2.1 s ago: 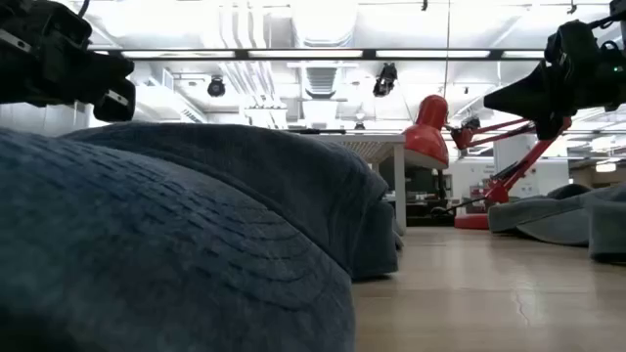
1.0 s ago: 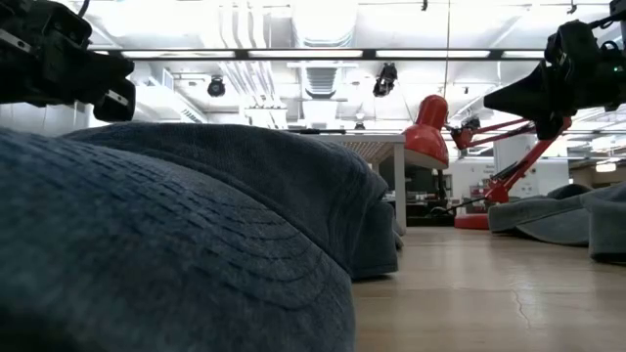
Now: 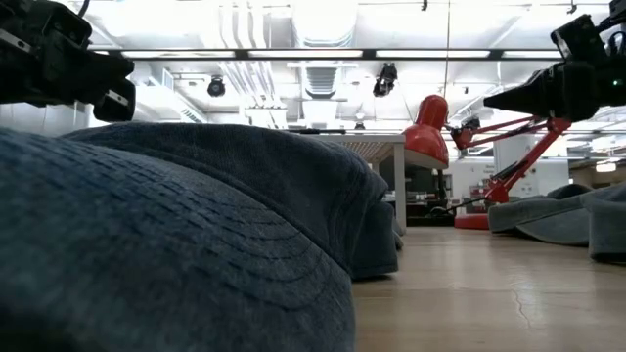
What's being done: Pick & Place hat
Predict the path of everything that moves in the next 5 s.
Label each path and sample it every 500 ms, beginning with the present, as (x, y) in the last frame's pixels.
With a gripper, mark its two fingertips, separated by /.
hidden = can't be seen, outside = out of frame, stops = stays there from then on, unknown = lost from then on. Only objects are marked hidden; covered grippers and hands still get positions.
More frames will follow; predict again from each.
robot's left gripper: (123, 59)/(123, 59) (124, 59)/(124, 59) (128, 41)/(128, 41) (128, 34)/(128, 34) stops
robot's right gripper: (484, 102)/(484, 102) (484, 98)/(484, 101) (483, 95)/(484, 98) (486, 33)/(485, 36) (533, 98)/(535, 99) (568, 120)/(579, 124) (572, 150)/(615, 155) (562, 172)/(613, 170) (562, 203)/(616, 194) (565, 229)/(619, 215) (573, 248)/(624, 233)

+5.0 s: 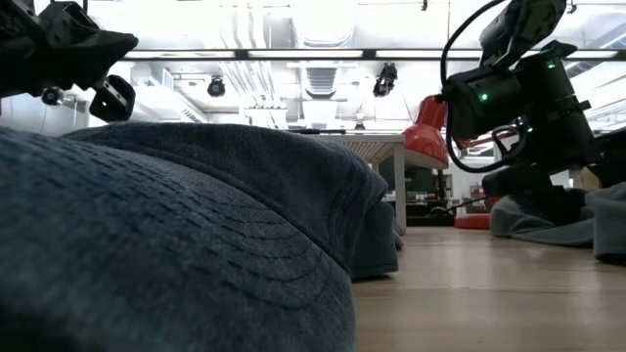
grey-green baseball cap: (557, 221) (549, 219) (527, 159) (502, 86) (418, 12) (371, 57) (356, 89) (356, 103) (356, 117) (354, 122) (353, 122)
robot's right gripper: (573, 248)/(624, 233) (571, 237)/(583, 234) (553, 198)/(554, 198) (509, 97)/(509, 97) outside (362, 36)/(362, 36) (354, 88)/(354, 88) (347, 105)/(347, 105) (354, 110)/(354, 110) (353, 111)/(356, 111) (348, 110)/(360, 111)

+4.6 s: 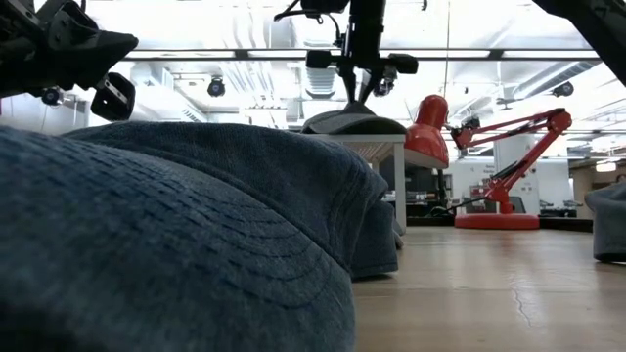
robot's right gripper: (352, 111)/(357, 111) (347, 110)/(361, 111) (342, 97)/(359, 100) (351, 69)/(364, 74) (417, 38)/(432, 47) outside outside outside outside outside outside

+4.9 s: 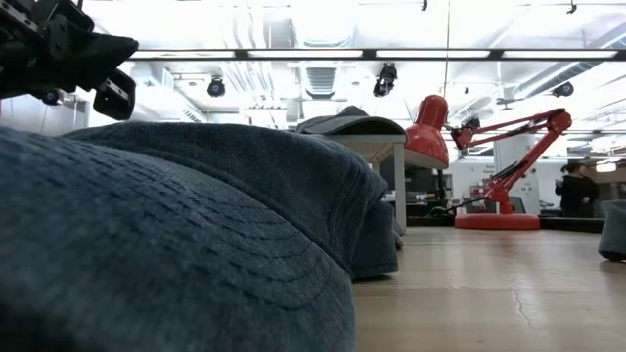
grey baseball cap: (619, 230) hidden hidden hidden hidden (370, 9) (351, 36) (344, 72) (349, 91) (353, 102) (354, 103)
robot's right gripper: outside outside outside outside outside outside (367, 37)/(368, 38) (363, 71)/(363, 71) (358, 90)/(359, 90) (365, 97)/(366, 97) (366, 97)/(366, 97)

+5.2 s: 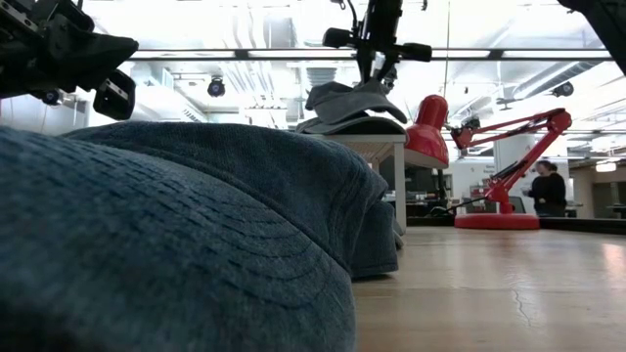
robot's right gripper: (365, 97)/(367, 97) (358, 95)/(372, 98) (351, 68)/(366, 74) (340, 19)/(352, 29) outside outside outside outside (424, 1)/(457, 13) (420, 60)/(465, 72) (395, 56)/(437, 71)

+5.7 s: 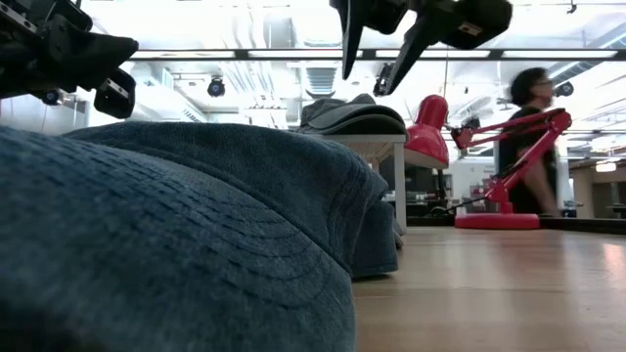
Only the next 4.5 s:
grey cap with dark underbrim: (354, 223) (354, 223) (354, 223) (354, 223) (354, 223) (354, 223) (357, 223) (374, 223) (389, 222) (395, 220)
robot's right gripper: (346, 75)/(383, 90) (335, 92)/(368, 104) (328, 98)/(359, 110) (319, 107)/(360, 123) (307, 137)/(351, 155) (310, 140)/(352, 156) (307, 173)/(348, 192) (327, 216)/(368, 234) (369, 241)/(379, 245) (399, 216)/(399, 216)

